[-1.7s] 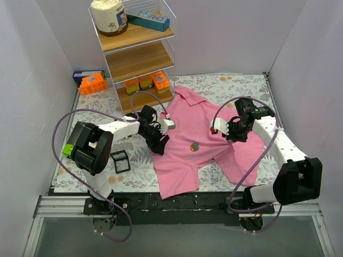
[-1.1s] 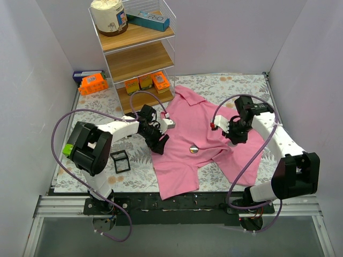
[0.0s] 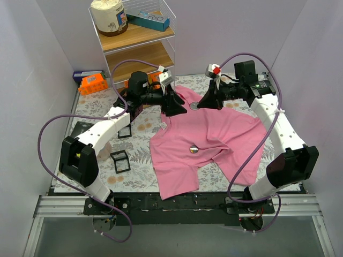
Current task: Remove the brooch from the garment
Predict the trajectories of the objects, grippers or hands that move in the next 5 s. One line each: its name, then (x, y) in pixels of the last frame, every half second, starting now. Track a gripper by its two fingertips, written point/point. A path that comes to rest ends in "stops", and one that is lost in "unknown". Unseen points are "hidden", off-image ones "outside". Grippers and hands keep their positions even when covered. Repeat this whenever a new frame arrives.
round blue-green brooch: (195, 106) (194, 106) (193, 106) (193, 106) (194, 106) (195, 105) (194, 104) (194, 102) (193, 101) stops
robot's left gripper: (185, 103)/(187, 110) (188, 104)/(189, 108) (190, 105)/(190, 107) (190, 106)/(190, 107) (191, 106)/(191, 107) (192, 106)/(192, 106) (192, 105)/(192, 106) (191, 103)/(191, 104) (191, 102)/(191, 103) stops
robot's right gripper: (197, 105)/(197, 105) (196, 105)/(196, 105) (195, 105)/(195, 105) (195, 105)/(195, 105) (196, 109)/(198, 103) (195, 109)/(196, 103) (194, 106)/(196, 101) (194, 103)/(196, 99) (193, 102)/(196, 98) (193, 101)/(196, 98) (193, 99)/(196, 96)

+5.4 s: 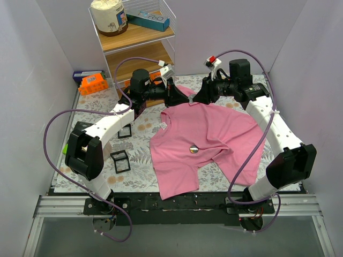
round blue-green brooch: (192, 99) (188, 106) hidden hidden hidden hidden hidden hidden (124, 130) (124, 130) hidden
robot's left gripper: (190, 100)/(190, 101) (188, 108)/(188, 108) (154, 122)/(154, 122) (120, 129)/(121, 130) (121, 127)/(121, 128) (122, 128)/(122, 128) (121, 127)/(122, 128) (122, 128)/(123, 131) (131, 124)/(134, 127) (167, 130)/(171, 133) (163, 149)/(166, 151)
robot's right gripper: (193, 98)/(196, 96) (202, 106)/(208, 97) (206, 124)/(214, 117) (205, 125)/(213, 119) (207, 127)/(214, 120) (207, 127)/(214, 120) (207, 127)/(214, 121) (207, 127)/(214, 121) (207, 128)/(214, 121) (202, 141)/(203, 135) (194, 152)/(192, 146)

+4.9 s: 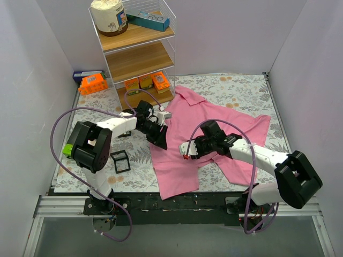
robot's left gripper: (164, 146)/(167, 148) (160, 154)/(164, 156) (160, 154)/(164, 155) (160, 153)/(164, 154) (164, 146)/(167, 148) (170, 131)/(174, 137) (166, 139)/(170, 144) (165, 138)/(170, 143) (165, 137)/(170, 142) (165, 137)/(170, 142) (168, 133)/(172, 138)
robot's right gripper: (194, 151)/(192, 145) (194, 156)/(191, 147) (193, 146)/(192, 142) (193, 141)/(192, 140) (194, 137)/(194, 137) (190, 143)/(191, 138) (190, 145)/(190, 141) (191, 144)/(191, 140) (193, 138)/(193, 138) (192, 140)/(192, 140) (188, 133)/(188, 133)

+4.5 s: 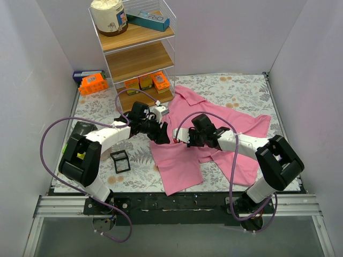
round shiny multicoloured brooch: hidden hidden (182, 136) (181, 135) (183, 131) (182, 129) stops
robot's left gripper: (165, 137)/(170, 142) (168, 132)/(172, 137) (172, 127)/(175, 132) (175, 129)/(178, 134) (178, 132)/(180, 137) (182, 133)/(183, 134) (182, 133)/(183, 134) (182, 133)/(182, 134) (179, 130)/(181, 133) stops
robot's right gripper: (192, 140)/(192, 140) (188, 133)/(188, 133) (183, 135)/(183, 135) (182, 134)/(182, 134) (184, 130)/(184, 130) (183, 128)/(183, 128) (183, 127)/(184, 125) (183, 128)/(184, 126) (184, 127)/(184, 127) stops

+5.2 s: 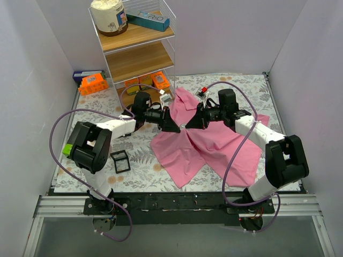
robot's right gripper: (186, 125)/(186, 125) (186, 125)/(186, 125) (186, 125)/(186, 125) (186, 125)/(186, 125) (185, 125)/(186, 124) (185, 126)/(186, 125) (185, 127)/(187, 125) (186, 127)/(187, 126) (185, 129)/(187, 127) (189, 126)/(192, 120) (188, 127)/(190, 123)

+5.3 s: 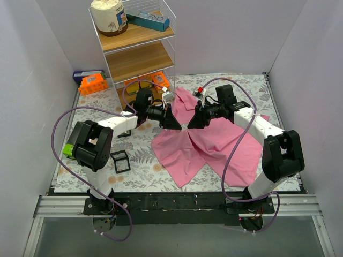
round shiny multicoloured brooch: (184, 126) (185, 126) (189, 123) (190, 121) (190, 121) (196, 123) (200, 120) (194, 110) (189, 100) (186, 101) (186, 102)
robot's left gripper: (182, 128)/(182, 128) (182, 128)/(182, 128) (176, 128)/(178, 132) (181, 128)/(185, 134) (183, 127)/(186, 132) (186, 129)/(187, 130) (186, 130)/(187, 131) (187, 117)/(191, 123) (189, 103)/(192, 109) (186, 105)/(189, 110) (182, 101)/(184, 104)
robot's right gripper: (187, 126)/(188, 124) (187, 126)/(187, 126) (192, 124)/(192, 124) (193, 120)/(193, 120) (192, 120)/(192, 120) (195, 121)/(195, 121) (209, 124)/(209, 124) (201, 110)/(201, 110) (190, 90)/(190, 90) (189, 99)/(189, 99) (189, 100)/(189, 100)

